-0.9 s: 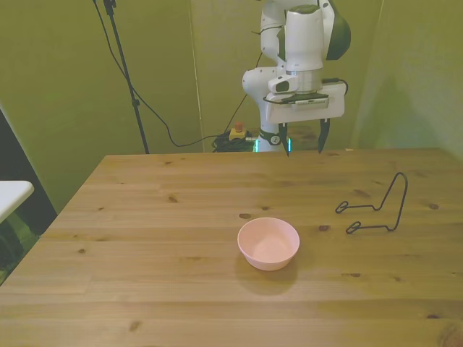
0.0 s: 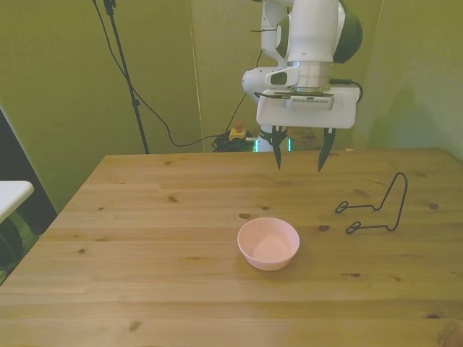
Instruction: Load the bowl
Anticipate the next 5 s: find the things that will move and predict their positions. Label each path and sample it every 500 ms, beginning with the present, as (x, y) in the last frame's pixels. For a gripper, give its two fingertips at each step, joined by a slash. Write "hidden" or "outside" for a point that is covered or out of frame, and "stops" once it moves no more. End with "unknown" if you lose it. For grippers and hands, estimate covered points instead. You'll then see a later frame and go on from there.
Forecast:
pink bowl: (268, 244) (268, 244) (268, 244) (268, 244) (268, 244) (265, 243) (263, 238) (286, 207) (331, 172) (359, 177) (369, 184)
gripper: (281, 162)/(316, 163) (282, 193)/(322, 200) (280, 226)/(318, 236) (271, 239)/(309, 251) (272, 242)/(304, 253) (280, 246)/(295, 251) (287, 247)/(289, 247) (307, 192)/(307, 192) (353, 158)/(353, 158) (383, 157)/(383, 157) (387, 164)/(387, 164)

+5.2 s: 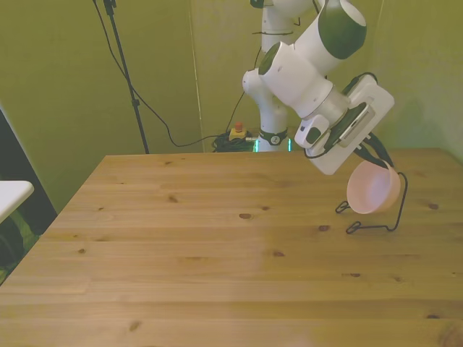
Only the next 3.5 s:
pink bowl: (373, 187) (370, 188) (376, 189) (382, 196) (381, 199) stops
gripper: (387, 166)/(387, 166) (381, 167)/(381, 167) (388, 167)/(388, 167) (394, 173)/(394, 173) (395, 177)/(395, 177) (390, 180)/(390, 180) (385, 181)/(392, 173) (368, 173)/(389, 153)

